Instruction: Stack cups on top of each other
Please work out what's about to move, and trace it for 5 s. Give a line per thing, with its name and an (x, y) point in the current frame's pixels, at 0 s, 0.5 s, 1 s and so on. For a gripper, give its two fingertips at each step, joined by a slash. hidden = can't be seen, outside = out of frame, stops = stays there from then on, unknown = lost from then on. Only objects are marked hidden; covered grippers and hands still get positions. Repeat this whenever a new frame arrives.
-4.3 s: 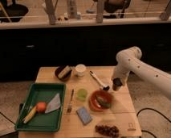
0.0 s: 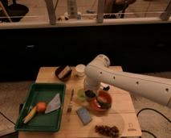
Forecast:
dark metal cup: (91, 96) (87, 92) (85, 90) (84, 88) (83, 88) (82, 89) (81, 90) (81, 90) (80, 90) (80, 91) (80, 93)
robot's right gripper: (89, 95)/(88, 95) (86, 92)/(85, 91) (84, 89)/(83, 89) (82, 88)/(81, 87) (79, 88)/(78, 88) (79, 89)/(77, 89) (80, 90)/(79, 89) (83, 90)/(76, 89) (89, 91)/(72, 88) stops

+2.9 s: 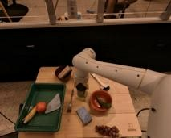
robot's right gripper: (80, 89)/(79, 89) (82, 90)/(78, 89) (88, 91)/(72, 88) (89, 91)/(71, 88) (89, 90)/(71, 88) stops

